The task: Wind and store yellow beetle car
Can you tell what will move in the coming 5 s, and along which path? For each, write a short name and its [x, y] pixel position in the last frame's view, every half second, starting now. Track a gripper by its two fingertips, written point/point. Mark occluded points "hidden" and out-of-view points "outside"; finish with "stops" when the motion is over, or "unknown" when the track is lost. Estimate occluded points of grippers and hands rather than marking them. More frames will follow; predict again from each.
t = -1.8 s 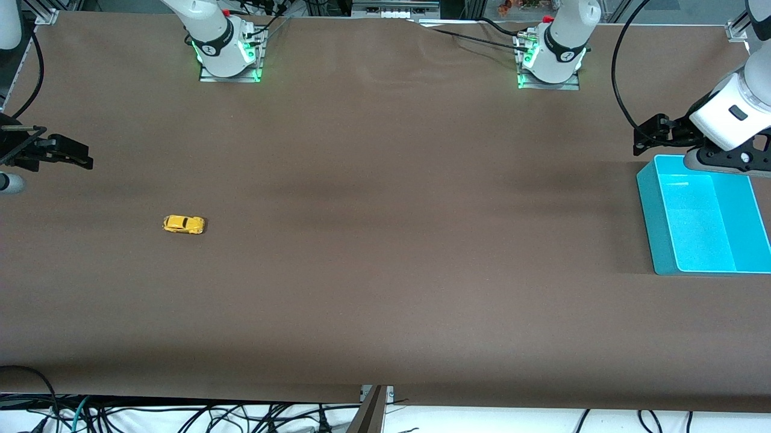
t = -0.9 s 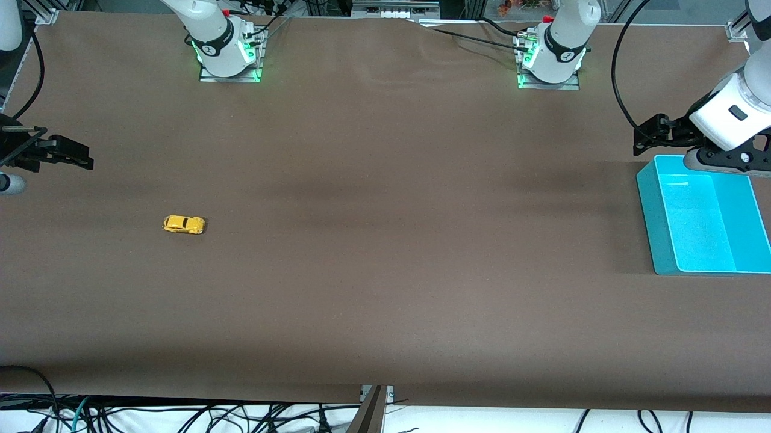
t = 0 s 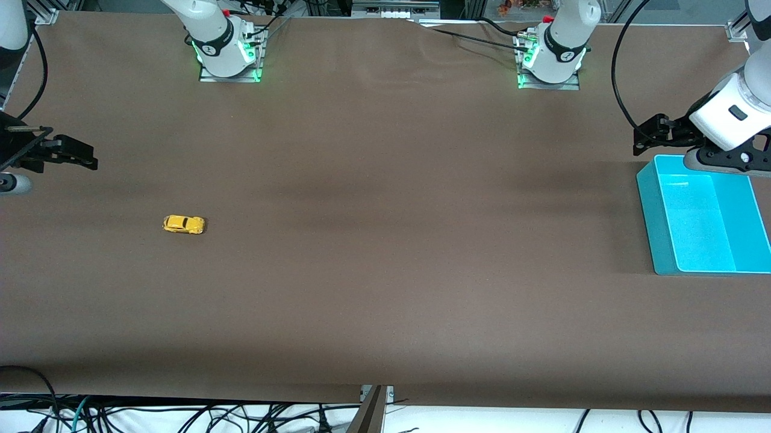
yellow beetle toy car: [184, 224] [184, 224] [184, 224] [184, 224] [184, 224] [184, 224] [183, 224] [182, 223] [155, 222] [122, 222] [163, 225]
robot's right gripper: [45, 168]/[94, 165] [106, 180]/[152, 171] [129, 199]/[165, 176] [157, 233]/[173, 200] [173, 239]/[180, 207] [177, 238]/[182, 208] [174, 236]/[178, 209] [177, 231]/[179, 217] [143, 230]/[146, 217] [111, 229]/[115, 215] [119, 241]/[126, 216]

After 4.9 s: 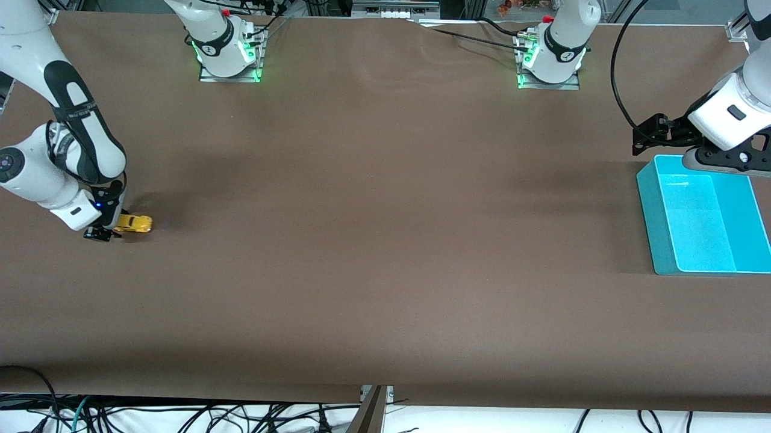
yellow beetle toy car: [131, 223] [280, 235] [430, 247] [518, 254] [586, 259] [630, 262] stops
robot's left gripper: [636, 150]/[685, 156] [636, 150]/[685, 156] [636, 150]/[685, 156] [636, 150]/[685, 156] [635, 151]/[683, 156] [623, 172]/[666, 187] [630, 212]/[653, 244] [628, 235]/[638, 268] [633, 242]/[637, 275] [633, 250]/[637, 282] [629, 253]/[632, 276]
robot's right gripper: [118, 236]/[124, 215] [113, 251]/[121, 221] [109, 258]/[124, 227] [112, 254]/[140, 228] [119, 232]/[155, 219] [91, 196]/[132, 187] [68, 183]/[115, 174] [50, 163]/[101, 154] [57, 156]/[106, 149] [52, 146]/[100, 143] [53, 146]/[101, 144]

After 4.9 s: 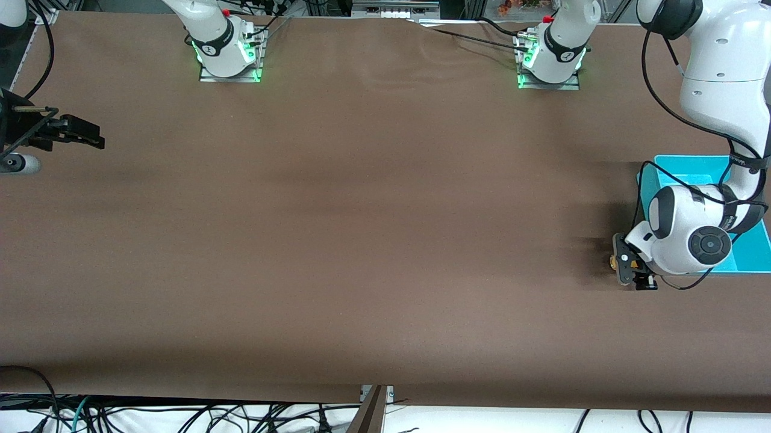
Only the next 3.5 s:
yellow beetle toy car: [630, 262] [626, 260] [655, 228] [712, 206] [695, 217] [687, 221] stops
robot's left gripper: [630, 251]/[633, 278] [623, 254]/[625, 270] [657, 216]/[659, 235] [715, 194]/[717, 212] [689, 209]/[691, 226] [712, 196]/[716, 230] [692, 174]/[715, 209] [630, 176]/[674, 194]

